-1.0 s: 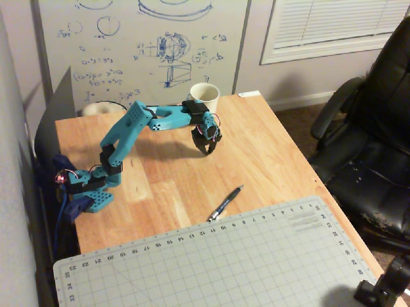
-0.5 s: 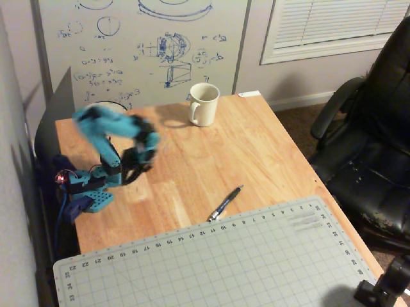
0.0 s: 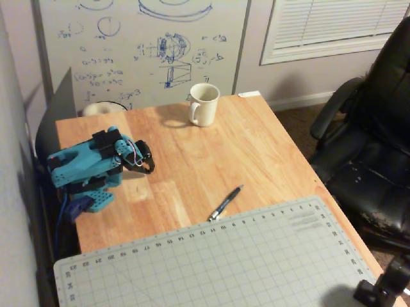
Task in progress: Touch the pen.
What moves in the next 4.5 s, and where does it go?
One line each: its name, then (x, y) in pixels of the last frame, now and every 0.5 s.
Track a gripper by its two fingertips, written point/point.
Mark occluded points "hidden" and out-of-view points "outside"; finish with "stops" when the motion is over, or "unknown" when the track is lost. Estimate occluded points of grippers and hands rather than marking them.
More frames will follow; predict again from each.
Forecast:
black robot gripper: (150, 173)/(152, 171) (149, 173)/(152, 171) (161, 157)/(163, 155) (191, 158)/(193, 156) (216, 173)/(219, 172) (230, 189)/(233, 187) (233, 196)/(236, 194) (231, 199)/(235, 198) stops

